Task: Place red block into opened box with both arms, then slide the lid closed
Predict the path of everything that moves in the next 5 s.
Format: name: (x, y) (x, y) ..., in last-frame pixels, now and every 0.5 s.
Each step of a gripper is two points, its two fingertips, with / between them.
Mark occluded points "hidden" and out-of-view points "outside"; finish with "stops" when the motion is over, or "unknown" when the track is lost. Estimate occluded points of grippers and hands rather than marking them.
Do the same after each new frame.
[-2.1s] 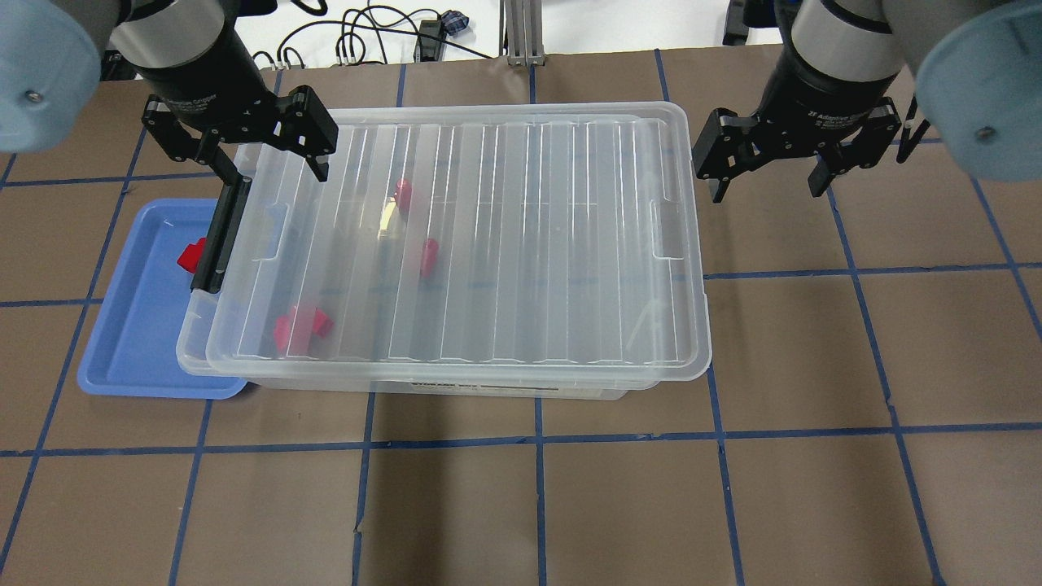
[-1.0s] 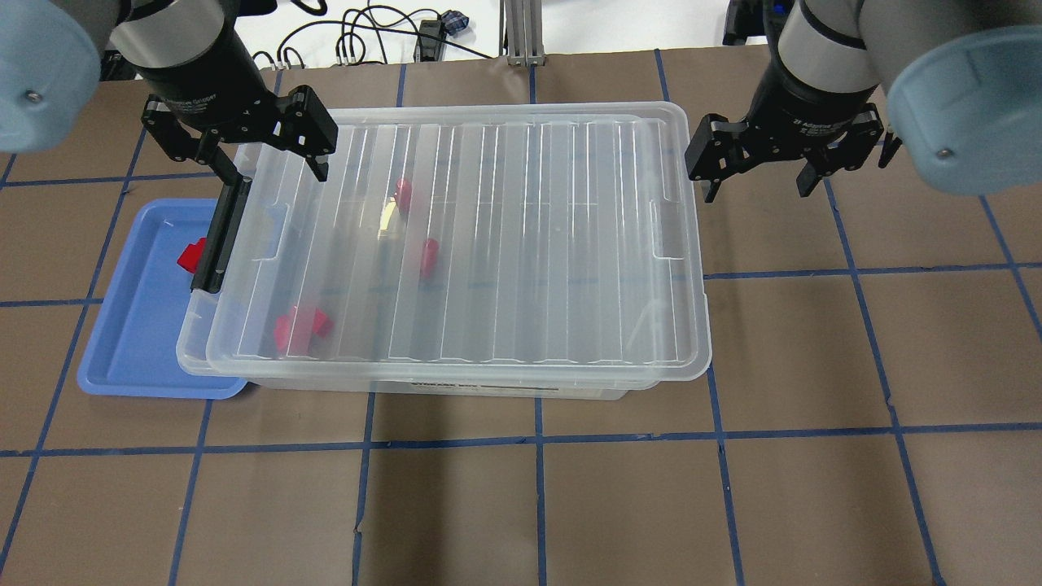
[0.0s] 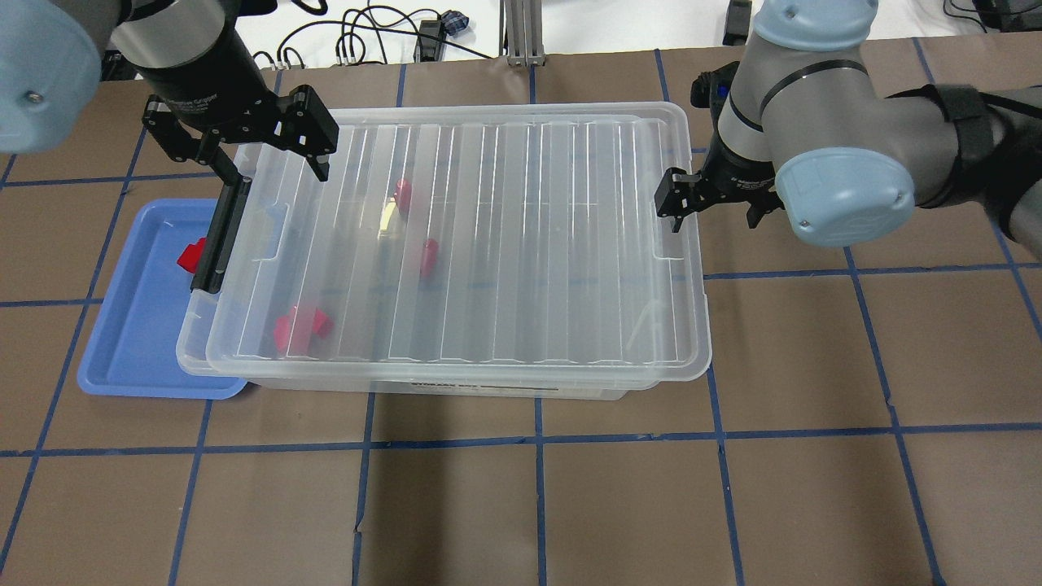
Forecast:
clear plastic lid: (464, 243) (468, 242) (493, 239) (535, 239) (576, 239) (606, 239) stops
red block: (194, 256) (194, 256) (194, 256) (194, 256) (194, 256) (194, 256) (194, 256) (194, 256) (187, 247) (175, 231) (162, 215)
robot's left gripper: (239, 178)/(322, 173) (239, 178)/(322, 173) (244, 178)/(326, 173) (239, 174)/(321, 169) (160, 178)/(231, 178) (103, 188)/(157, 195) (132, 214)/(172, 227) (151, 244)/(188, 256) (169, 258)/(206, 266) (183, 252)/(211, 260) (172, 234)/(189, 240)
robot's right gripper: (673, 221)/(743, 218) (675, 222)/(744, 219) (706, 214)/(776, 205) (763, 206)/(835, 197) (810, 205)/(884, 198) (809, 196)/(884, 190) (757, 170)/(844, 165) (745, 168)/(834, 160) stops

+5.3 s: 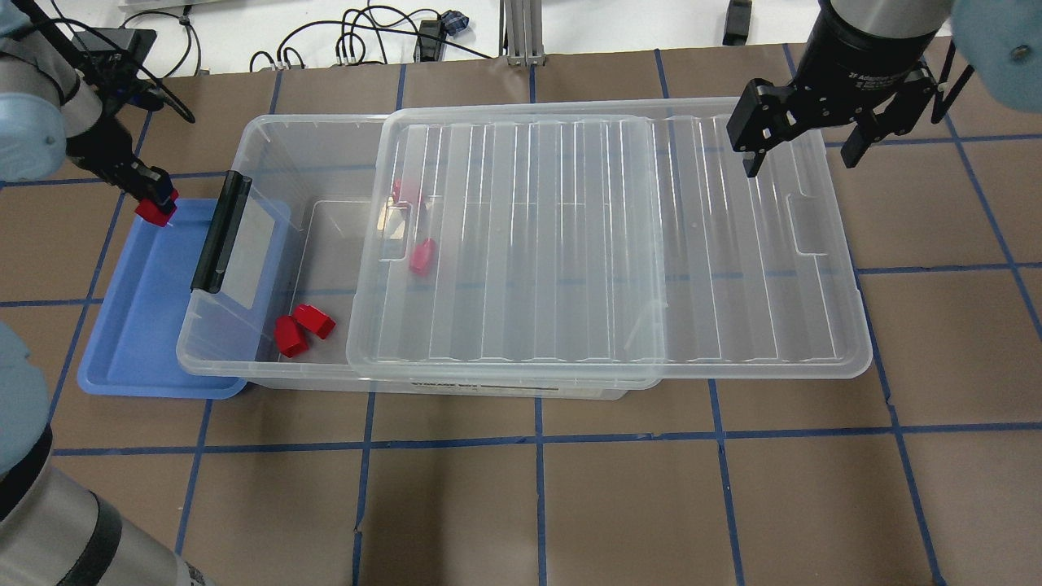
clear plastic lid: (606, 239) (606, 239) (606, 239) (606, 239) (606, 239) (606, 239) (606, 239) (605, 239) (593, 239) (523, 240) (464, 242)
red block: (156, 207) (219, 199) (277, 203) (314, 231) (315, 255) (321, 266) (331, 273) stops
robot's left gripper: (151, 202)/(169, 208) (185, 157)/(206, 161) (280, 204)/(303, 203) (304, 225)/(326, 225) (307, 254)/(329, 253) (312, 265)/(333, 264) (304, 250)/(338, 247) (272, 197)/(334, 193) (264, 143)/(337, 145) (263, 146)/(339, 150) (252, 157)/(331, 162)
robot's right gripper: (746, 167)/(834, 159) (748, 166)/(836, 158) (748, 167)/(837, 159) (751, 168)/(840, 161) (771, 164)/(859, 157) (885, 166)/(971, 156) (931, 201)/(1014, 198) (883, 244)/(956, 240) (827, 242)/(897, 235) (758, 236)/(827, 230) (694, 237)/(763, 233)

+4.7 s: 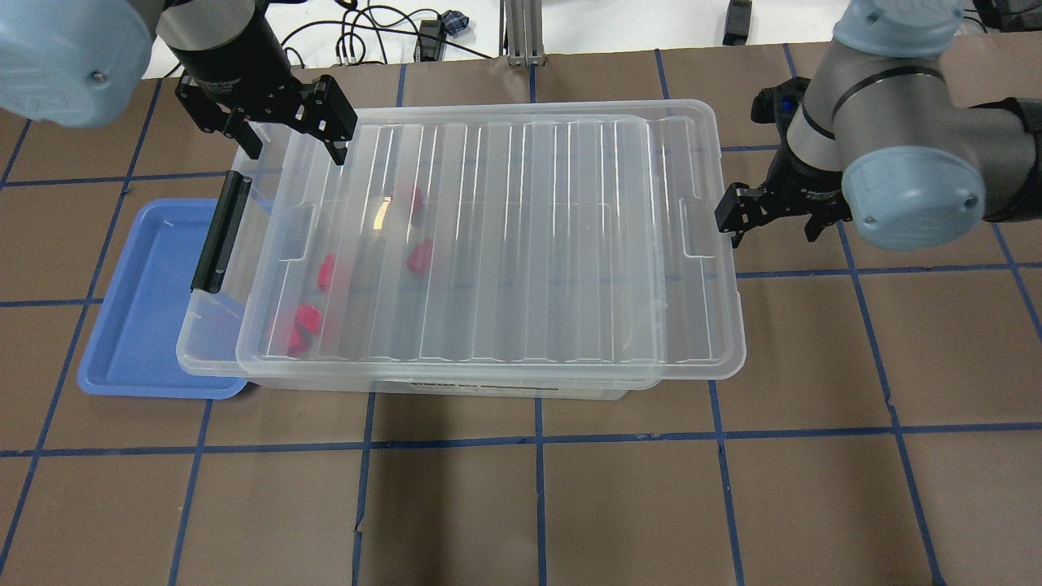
clear plastic lid: (495, 241) (453, 243) stops
robot's left gripper: (261, 153)/(338, 157) (247, 157)/(327, 161) (243, 152)/(323, 156) (240, 156)/(320, 158) (235, 157)/(317, 159) (238, 161)/(320, 161) (242, 165)/(323, 164) (236, 159)/(319, 159) (236, 157)/(319, 158) (244, 162)/(326, 163) (246, 162)/(328, 163)
robot's right gripper: (729, 237)/(799, 232) (690, 233)/(760, 229) (696, 185)/(777, 179) (693, 178)/(779, 170) stops

